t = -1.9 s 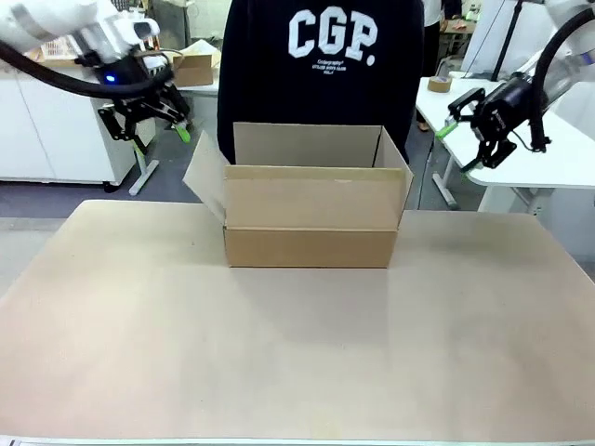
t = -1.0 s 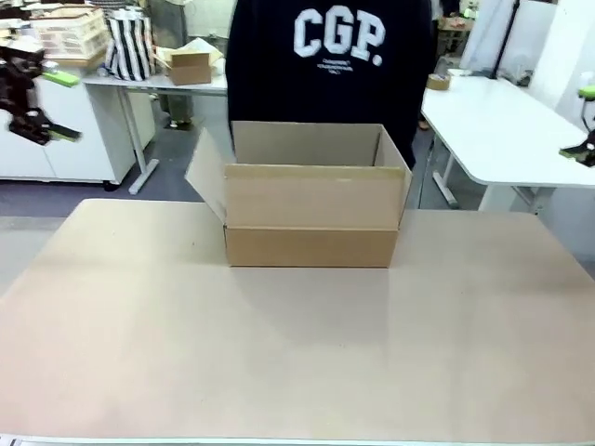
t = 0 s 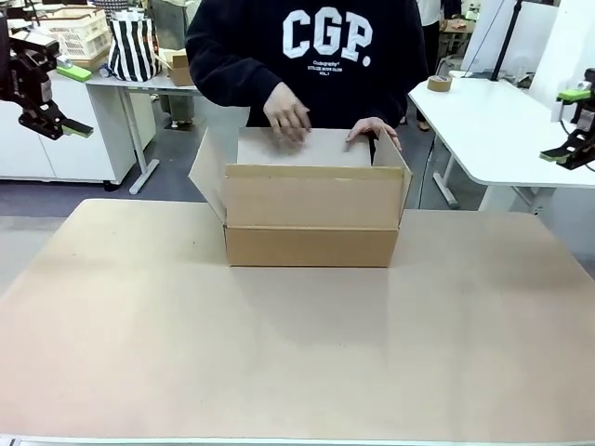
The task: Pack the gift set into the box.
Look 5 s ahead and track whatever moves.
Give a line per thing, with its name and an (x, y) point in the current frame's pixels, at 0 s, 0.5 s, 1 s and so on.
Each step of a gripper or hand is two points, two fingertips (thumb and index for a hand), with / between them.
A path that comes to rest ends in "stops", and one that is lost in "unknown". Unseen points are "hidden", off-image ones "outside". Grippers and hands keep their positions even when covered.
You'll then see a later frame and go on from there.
brown cardboard box: (311, 204) (311, 204) (311, 204) (311, 204) (311, 204) (311, 207) (311, 217) (311, 217) (311, 217) (311, 220) (330, 230)
hand on the left: (309, 111)/(309, 130) (278, 188)/(275, 209) (247, 174)/(244, 192) (237, 175)/(221, 199) (241, 169)/(226, 188) (245, 166)/(231, 180) (260, 168)/(246, 185) (292, 163)/(287, 192) (301, 189)/(303, 211) (316, 200)/(315, 224) (301, 199)/(274, 227)
hand on the right: (348, 140)/(386, 140) (345, 145)/(384, 151) (337, 157)/(349, 179) (341, 159)/(349, 179) (360, 152)/(356, 174) (373, 151)/(364, 173) (357, 170)/(369, 184) (327, 168)/(337, 183) (284, 167)/(277, 182) (260, 170)/(245, 180) (303, 158)/(297, 168)

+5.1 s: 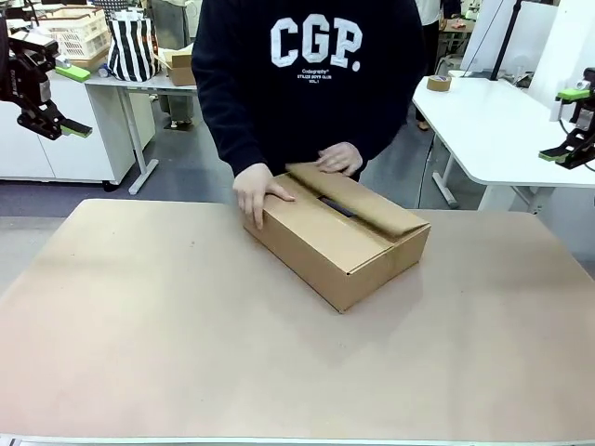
brown cardboard box: (337, 233) (319, 241) (303, 244) stops
hand on the left: (294, 199)/(259, 228) (276, 189)/(247, 215) (271, 193)/(239, 212) (272, 194)/(240, 215) (272, 194)/(240, 216) (271, 194)/(240, 214) stops
hand on the right: (319, 153)/(316, 164) (343, 193)/(364, 208) (339, 199)/(359, 217) stops
robot's left gripper: (88, 81)/(89, 131) (88, 81)/(89, 131) (88, 81)/(89, 131) (88, 81)/(89, 131) (90, 83)/(91, 132) (93, 84)/(93, 130) (141, 60)/(141, 78) (158, 58)/(159, 62) (194, 120)/(199, 88) (235, 216)/(247, 178) (284, 242)/(288, 208)
robot's right gripper: (546, 155)/(560, 99) (546, 155)/(560, 99) (546, 155)/(560, 99) (546, 155)/(560, 99) (541, 158)/(553, 103) (536, 159)/(549, 106) (448, 138)/(463, 116) (437, 138)/(452, 127) (402, 116)/(410, 134) (333, 167)/(347, 193) (337, 216)/(352, 237)

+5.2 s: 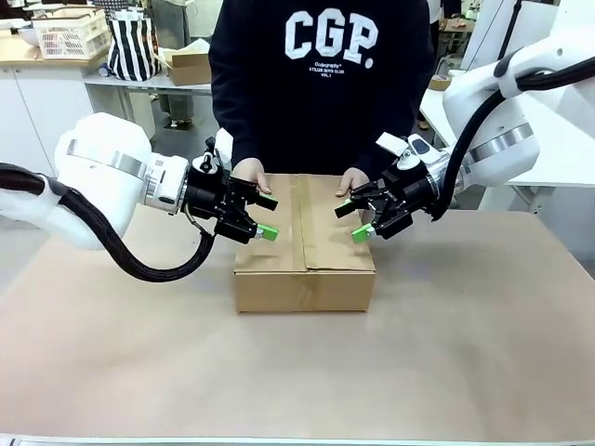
roll of brown packing tape: (439, 84) (439, 84) (439, 84) (439, 84) (439, 84) (439, 84) (439, 84) (439, 84) (439, 84) (442, 80) (461, 68)
hand on the right: (337, 195)/(360, 216) (337, 195)/(360, 216) (337, 195)/(360, 216) (337, 195)/(360, 216) (337, 195)/(360, 216) (337, 195)/(360, 216) outside outside outside (421, 85)/(431, 78) (451, 69)/(464, 61)
robot's left gripper: (278, 234)/(278, 204) (268, 230)/(267, 202) (266, 238)/(266, 211) stops
robot's right gripper: (336, 215)/(352, 237) (325, 201)/(335, 223) (324, 213)/(332, 234) (328, 210)/(335, 231) stops

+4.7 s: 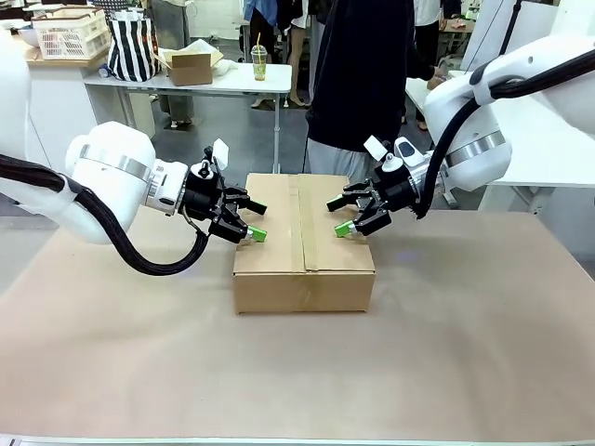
roll of brown packing tape: (445, 76) (472, 63) (408, 73) (323, 88) (317, 113) (311, 146) (305, 179) (306, 194) (307, 202) stops
hand on the left: outside (472, 56)/(483, 51) (407, 59)/(417, 61) (324, 62)/(333, 73) (320, 99)/(326, 114) (315, 161)/(324, 175) (310, 223)/(322, 236) (314, 272)/(324, 288) (314, 288)/(324, 304) (313, 295)/(315, 308) (316, 266)/(318, 284)
hand on the right: (437, 78)/(448, 70) (461, 63)/(474, 56) (404, 69)/(409, 71) (327, 81)/(322, 93) (322, 99)/(322, 111) (308, 128)/(319, 144) (295, 157)/(317, 177) (300, 179)/(321, 197) (301, 191)/(323, 205) (303, 192)/(324, 206) (305, 188)/(325, 205)

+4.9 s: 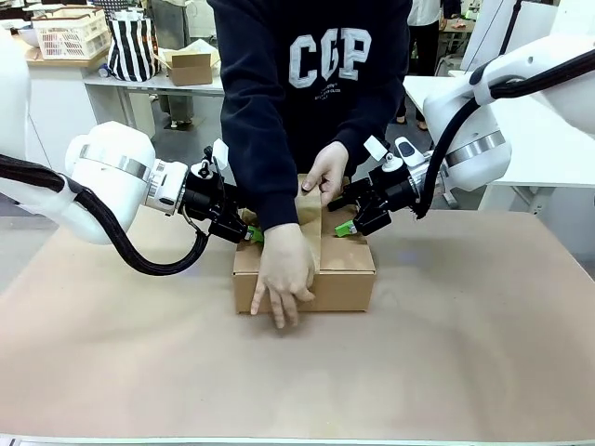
roll of brown packing tape: (309, 205) (309, 201) (306, 181) (306, 165) (304, 167) (301, 169) (299, 171) hidden hidden hidden hidden
hand on the left: (311, 283)/(313, 298) (340, 199)/(338, 226) (324, 162)/(325, 195) (316, 158)/(322, 177) (312, 161)/(317, 181) (309, 164)/(312, 185) (305, 167)/(309, 189) (303, 172)/(309, 189) (300, 177)/(309, 190) (310, 160)/(315, 172) outside
hand on the right: (305, 189)/(324, 205) (307, 184)/(326, 202) (303, 162)/(321, 178) (300, 147)/(316, 164) (299, 148)/(311, 165) (297, 149)/(307, 166) (300, 152)/(307, 169) (320, 161)/(329, 179) (340, 171)/(351, 189) outside outside

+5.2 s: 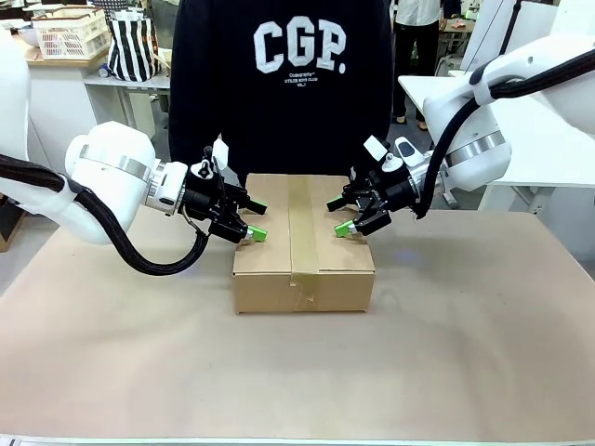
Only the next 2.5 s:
robot's left gripper: (266, 237)/(266, 211) (266, 237)/(266, 211) (264, 237)/(266, 210) (197, 215)/(206, 204) (79, 180)/(97, 183) (54, 177)/(72, 182)
robot's right gripper: (328, 209)/(335, 231) (328, 209)/(335, 231) (328, 208)/(336, 230) (390, 197)/(402, 200) (509, 199)/(511, 181) (519, 203)/(519, 184)

